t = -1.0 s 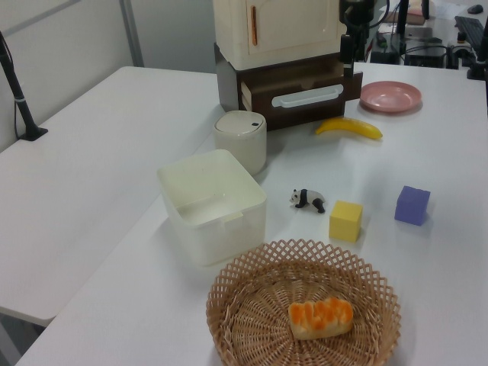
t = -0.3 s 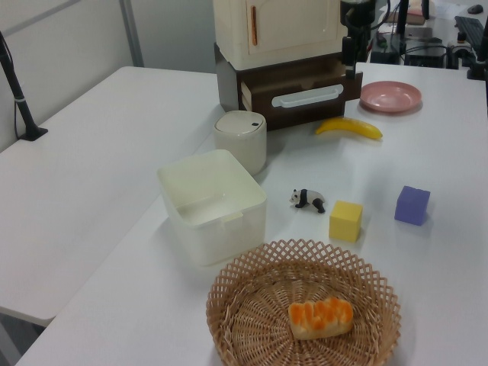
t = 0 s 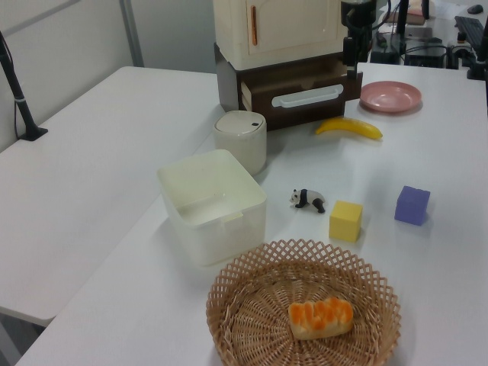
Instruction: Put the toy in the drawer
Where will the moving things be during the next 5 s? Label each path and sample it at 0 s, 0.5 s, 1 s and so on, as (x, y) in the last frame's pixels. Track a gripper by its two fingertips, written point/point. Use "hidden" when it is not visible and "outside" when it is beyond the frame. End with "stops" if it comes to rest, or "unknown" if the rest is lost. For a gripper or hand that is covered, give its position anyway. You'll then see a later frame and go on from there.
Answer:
toy panda: (307, 201) (307, 201) (307, 201) (307, 201) (307, 201) (307, 201) (307, 199) (307, 172) (309, 123) (314, 79) (335, 57)
gripper: (362, 62)/(352, 78) (358, 71)/(350, 87) (344, 98)/(343, 118) (335, 106)/(335, 127) (317, 142)/(315, 164) (314, 172)/(312, 195) (309, 188)/(309, 203) (304, 183)/(304, 193) (307, 119)/(306, 128) (316, 75)/(314, 82) (342, 51)/(338, 57)

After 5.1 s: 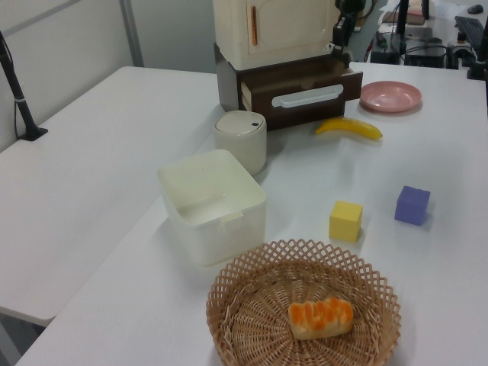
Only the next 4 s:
toy panda: (338, 54) (326, 69) (321, 79) (319, 83) stops
gripper: (342, 51)/(338, 57) (329, 67)/(325, 73) (326, 76)/(321, 82) (325, 79)/(319, 86) (324, 69)/(314, 80) (324, 50)/(314, 62) (341, 69)/(335, 85) (355, 71)/(351, 87) (359, 66)/(352, 81)

